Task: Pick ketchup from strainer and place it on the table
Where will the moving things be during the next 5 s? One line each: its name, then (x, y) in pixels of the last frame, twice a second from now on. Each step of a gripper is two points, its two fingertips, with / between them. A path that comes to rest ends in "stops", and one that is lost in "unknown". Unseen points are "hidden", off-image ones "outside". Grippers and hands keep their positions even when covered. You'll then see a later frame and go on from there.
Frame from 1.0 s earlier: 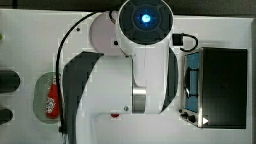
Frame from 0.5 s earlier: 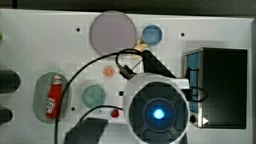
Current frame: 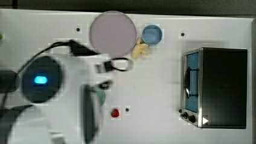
red ketchup bottle: hidden (54, 98) (54, 98) (54, 98) (54, 98) (46, 92) (37, 85) (27, 78) (61, 62) hidden hidden
gripper: (103, 80)/(80, 68) (48, 92)/(24, 89) (44, 100)/(22, 101) (59, 100)/(41, 100) (60, 104)/(43, 104) (58, 103)/(46, 103) (55, 106)/(43, 104) (26, 90)/(10, 86) (53, 74)/(38, 68) (113, 58)/(100, 50) (145, 66)/(133, 58)

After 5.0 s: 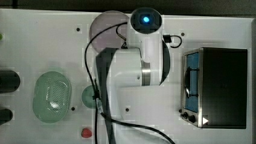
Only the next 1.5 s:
gripper: (144, 64)/(132, 56) (138, 79)/(127, 73) (137, 87)/(121, 80) (147, 70)/(129, 62)

